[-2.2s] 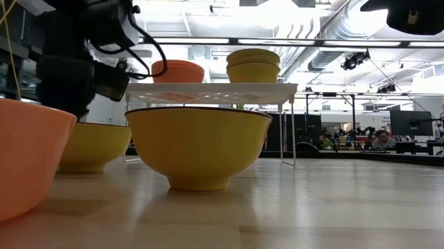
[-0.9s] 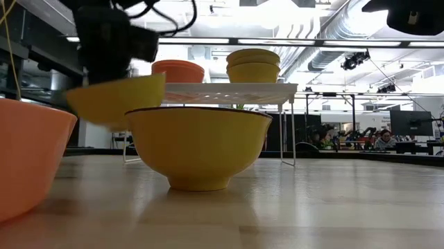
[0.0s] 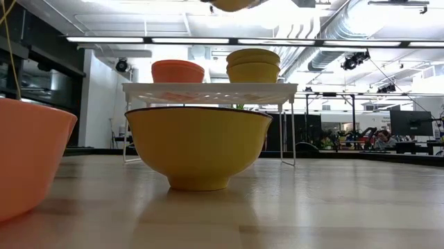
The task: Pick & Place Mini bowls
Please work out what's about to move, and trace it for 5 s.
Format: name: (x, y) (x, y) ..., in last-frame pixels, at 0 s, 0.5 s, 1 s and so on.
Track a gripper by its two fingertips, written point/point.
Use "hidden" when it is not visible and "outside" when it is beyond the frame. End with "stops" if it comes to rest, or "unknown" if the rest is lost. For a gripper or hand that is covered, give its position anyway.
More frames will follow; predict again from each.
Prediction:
yellow bowl with dark rim: (232, 1) (255, 1) hidden hidden hidden hidden hidden hidden hidden hidden hidden

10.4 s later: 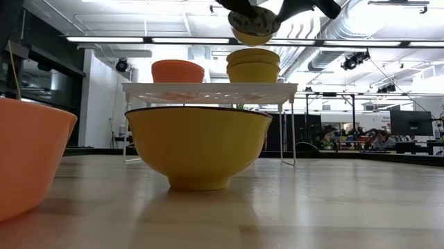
yellow bowl with dark rim: (254, 26) (252, 29) (255, 38) (254, 41) (254, 44) (256, 45) (252, 55) (253, 58) stops
robot's left gripper: (254, 13)/(256, 15) (254, 13)/(255, 17) (251, 13)/(251, 20) outside/(241, 4) outside outside outside outside stops
robot's right gripper: (276, 23)/(276, 23) (275, 26)/(275, 26) (277, 31)/(277, 31) (277, 32)/(277, 32) (276, 36)/(276, 36) (277, 41)/(277, 41) (273, 51)/(273, 51) (275, 56)/(275, 56) (276, 56)/(276, 56) (272, 53)/(279, 58) (286, 32)/(294, 39)

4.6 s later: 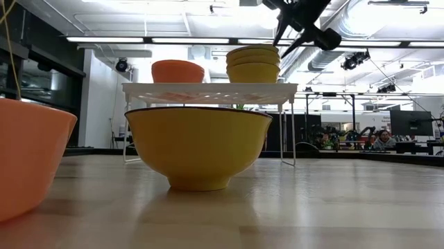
robot's right gripper: (272, 52)/(280, 58) (293, 26)/(301, 34) outside/(331, 5) outside outside outside/(281, 10) (256, 79)/(277, 94) (259, 115)/(280, 125) (243, 117)/(264, 127) (245, 130)/(262, 138) (252, 132)/(253, 132)

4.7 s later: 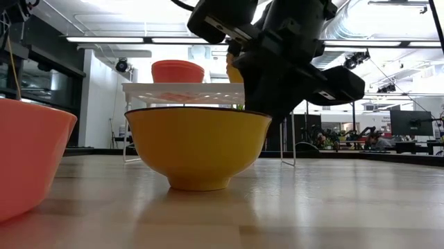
yellow bowl with dark rim: (198, 147) (202, 145) (230, 48) (244, 27) (258, 5) (256, 12) (250, 32) (253, 42) (253, 48) (252, 54) (252, 53)
robot's right gripper: (250, 132)/(257, 135) (257, 128)/(257, 128) (272, 64)/(272, 64) (294, 8)/(294, 8) outside (280, 14)/(280, 14) (268, 41)/(268, 41) (274, 46)/(274, 46) (272, 50)/(272, 50) (270, 49)/(273, 51) (270, 40)/(277, 45)

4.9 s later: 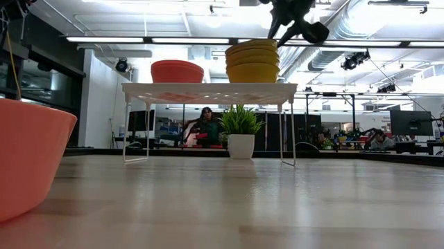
robot's left gripper: outside outside outside outside outside outside outside outside outside (38, 33)/(38, 33) outside
robot's right gripper: (268, 45)/(275, 49) (296, 10)/(301, 17) outside outside outside outside outside outside outside outside outside

